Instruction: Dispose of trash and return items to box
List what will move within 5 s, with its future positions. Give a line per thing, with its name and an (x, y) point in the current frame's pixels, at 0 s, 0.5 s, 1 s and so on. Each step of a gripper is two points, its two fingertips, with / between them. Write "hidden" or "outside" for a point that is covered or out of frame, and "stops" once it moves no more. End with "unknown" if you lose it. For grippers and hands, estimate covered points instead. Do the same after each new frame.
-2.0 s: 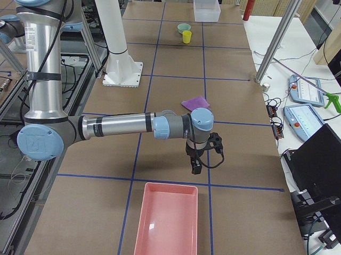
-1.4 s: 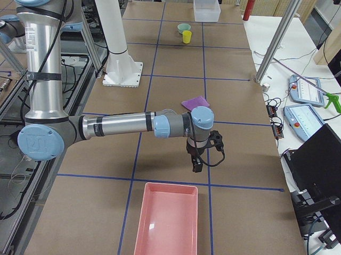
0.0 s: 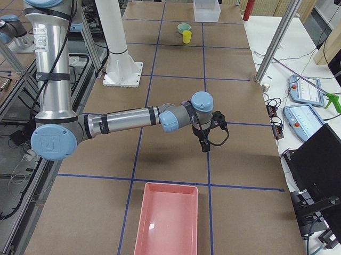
pale green bowl: (184, 29) (184, 29) (184, 29) (184, 29) (184, 29) (184, 28) (184, 27) (193, 11) (202, 1) stops
robot's left gripper: outside/(189, 0) (188, 6)/(186, 10) (187, 14)/(185, 18) (188, 21)/(186, 25) (186, 26)/(185, 27) (186, 27)/(186, 27) (187, 23)/(187, 23) (195, 8)/(195, 8) outside (203, 1)/(203, 1) (201, 1)/(201, 1)
robot's right gripper: (198, 136)/(205, 151) (196, 126)/(200, 140) stops

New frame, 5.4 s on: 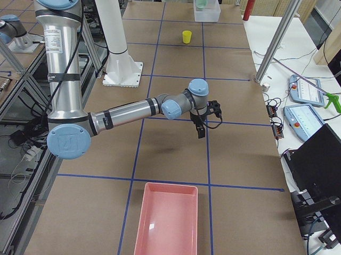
yellow cup: (187, 37) (187, 37) (187, 37) (187, 37) (187, 37) (187, 37) (186, 37) (189, 30) (196, 16) (203, 6) (207, 3)
robot's left gripper: (202, 2)/(202, 2) outside/(207, 3) outside (202, 11)/(201, 14) (194, 26)/(192, 30) (190, 32)/(187, 35) (187, 35)/(186, 36) (187, 34)/(187, 34) (196, 17)/(196, 17) (205, 1)/(205, 1) (207, 2)/(207, 3)

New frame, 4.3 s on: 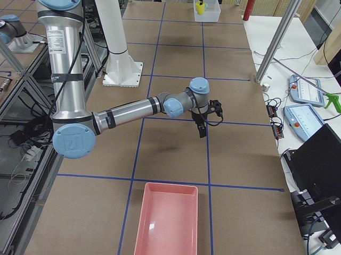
yellow cup: (200, 8) (206, 2) (206, 6) (206, 12) stops
robot's left gripper: (201, 6)/(201, 6) outside/(207, 0) (207, 7)/(207, 7) (206, 11)/(205, 12) (211, 3)/(208, 7) outside outside stops
robot's right gripper: (198, 124)/(202, 137) (198, 125)/(202, 138) (198, 125)/(203, 138) (198, 125)/(203, 137) (198, 124)/(203, 137) (199, 124)/(203, 137) (200, 119)/(203, 132) (201, 100)/(202, 112) (196, 93)/(197, 103) (194, 95)/(196, 104) (198, 97)/(200, 103)

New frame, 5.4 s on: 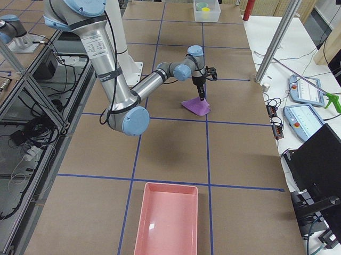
purple cloth: (197, 106) (200, 109) (203, 111) (201, 125) (192, 152) (182, 175) (172, 197) (168, 209) (171, 206) stops
robot's right gripper: (201, 96)/(203, 101) (203, 99)/(203, 99) (210, 101)/(210, 101) (212, 111)/(212, 112) (196, 144)/(196, 145) (170, 178)/(170, 178) (171, 201)/(172, 202) (172, 203)/(172, 204) (175, 198)/(175, 199) (187, 170)/(189, 183) (189, 158)/(191, 177)

